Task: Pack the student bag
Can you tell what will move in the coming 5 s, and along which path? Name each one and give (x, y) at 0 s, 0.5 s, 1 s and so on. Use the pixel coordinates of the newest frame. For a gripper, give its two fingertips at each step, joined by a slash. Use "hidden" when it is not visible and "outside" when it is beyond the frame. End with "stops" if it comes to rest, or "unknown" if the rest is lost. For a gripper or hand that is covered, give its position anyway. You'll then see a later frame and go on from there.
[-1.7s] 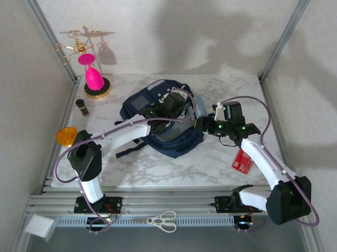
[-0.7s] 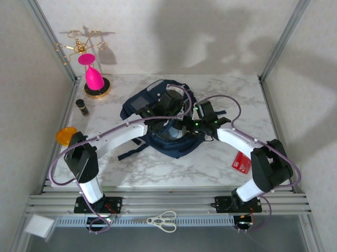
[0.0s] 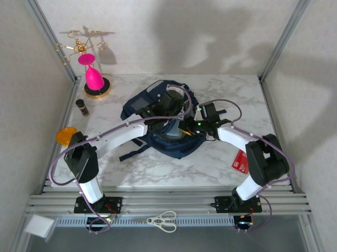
robot's left gripper: (181, 105)/(181, 105) (182, 103)/(182, 103) (183, 105)/(183, 105) (186, 111)/(189, 112) (156, 110)/(166, 110) (133, 132)/(143, 129) (146, 133)/(154, 130) (143, 125)/(151, 121) (142, 125)/(149, 121) (143, 126)/(150, 121) (145, 127)/(152, 121)
robot's right gripper: (178, 127)/(183, 130) (164, 118)/(165, 119) (179, 116)/(181, 118) (196, 122)/(200, 125) (183, 129)/(190, 131) (165, 146)/(173, 147) (173, 137)/(182, 137) (157, 136)/(164, 138) (160, 134)/(167, 137) (164, 135)/(166, 135) (163, 132)/(164, 133)

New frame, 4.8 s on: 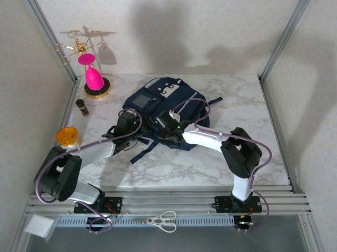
navy blue backpack: (167, 113) (167, 113) (167, 113) (167, 112) (166, 112) (166, 112) (165, 112) (162, 113) (156, 112) stops
robot's left gripper: (143, 127)/(151, 122) (154, 128)/(159, 123) (156, 123)/(156, 123) (154, 121)/(154, 121) (150, 122)/(153, 118) (166, 137)/(170, 130) (170, 131)/(170, 131) (152, 126)/(152, 126) (131, 127)/(136, 121) (145, 136)/(150, 129) (147, 133)/(152, 126)
robot's right gripper: (164, 133)/(165, 134) (163, 133)/(164, 134) (165, 135)/(166, 135) (177, 136)/(178, 137) (180, 136)/(181, 136) (180, 137)/(181, 137) (181, 136)/(182, 136) (186, 127)/(187, 127) (177, 131)/(177, 131) (171, 129)/(178, 128) (173, 134)/(178, 133)

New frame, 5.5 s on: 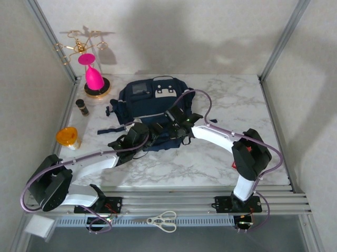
navy blue backpack: (156, 112) (155, 114) (155, 116) (153, 118) (151, 117) (149, 116) (148, 116) (147, 115) stops
robot's left gripper: (154, 135)/(160, 127) (158, 133)/(161, 127) (158, 128)/(158, 127) (142, 128)/(142, 128) (138, 127)/(138, 127) (130, 127)/(130, 127) (129, 126)/(129, 126) (125, 122)/(126, 122) stops
robot's right gripper: (175, 132)/(176, 132) (175, 133)/(175, 133) (176, 131)/(177, 131) (179, 129)/(179, 129) (178, 128)/(178, 128) (188, 125)/(193, 124) (176, 125)/(184, 122) (163, 130)/(169, 124) (161, 131)/(166, 123) (162, 132)/(167, 125) (162, 134)/(164, 130)

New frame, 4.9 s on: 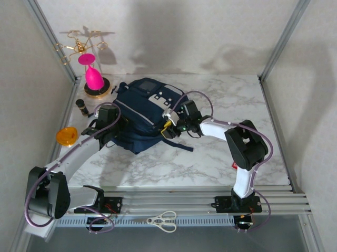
robot's left gripper: (124, 121)/(124, 121) (123, 121)/(124, 121) (123, 121)/(124, 121) (123, 121)/(124, 121) (124, 121)/(124, 121) (124, 119)/(124, 119) (122, 120)/(124, 118) (126, 124)/(131, 120) (135, 127)/(140, 124) (145, 132)/(151, 128) (142, 134)/(149, 128)
robot's right gripper: (162, 133)/(164, 128) (163, 130)/(164, 130) (166, 127)/(166, 126) (160, 133)/(164, 128) (163, 131)/(163, 130) (174, 119)/(174, 119) (170, 114)/(179, 112) (158, 112)/(166, 115) (158, 112)/(162, 115) (158, 114)/(159, 114) (153, 121)/(153, 121)

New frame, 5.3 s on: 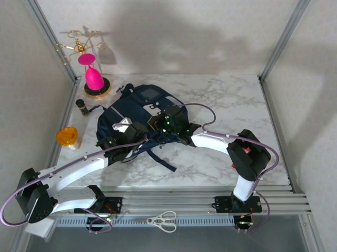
navy blue backpack: (141, 120) (141, 120) (141, 120) (142, 120) (146, 120) (151, 120) (153, 119) (159, 119) (166, 118) stops
robot's left gripper: (138, 137)/(145, 132) (139, 137)/(145, 131) (141, 134)/(143, 132) (142, 132)/(143, 131) (149, 135)/(150, 135) (153, 135)/(153, 135) (152, 134)/(152, 134) (156, 130)/(157, 130) (165, 132)/(166, 132) stops
robot's right gripper: (149, 122)/(149, 123) (149, 123)/(149, 123) (149, 122)/(150, 122) (152, 120)/(152, 121) (164, 117)/(164, 118) (162, 115)/(167, 121) (159, 124)/(160, 125) (176, 117)/(176, 118) (188, 112)/(192, 118) (177, 121)/(181, 128) (178, 122)/(178, 122)

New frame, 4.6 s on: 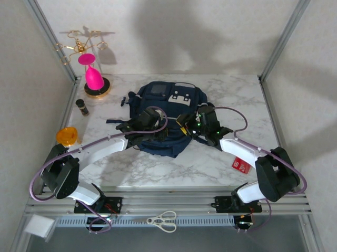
navy blue backpack: (167, 118) (167, 118) (172, 117) (176, 117) (177, 117) (180, 117) (182, 117) stops
robot's left gripper: (165, 132)/(166, 132) (164, 131)/(165, 131) (161, 130)/(162, 130) (167, 131)/(167, 131) (166, 129)/(166, 129) (155, 123)/(156, 123) (166, 129)/(168, 129) (171, 129)/(177, 131) (173, 128)/(181, 131) (178, 128)/(179, 129) (170, 128)/(170, 128)
robot's right gripper: (177, 121)/(181, 127) (178, 121)/(179, 122) (196, 112)/(196, 113) (183, 111)/(188, 118) (178, 119)/(178, 119) (188, 115)/(188, 116) (188, 115)/(188, 116) (189, 113)/(189, 114) (189, 112)/(189, 113) (190, 112)/(190, 112) (192, 112)/(192, 113)

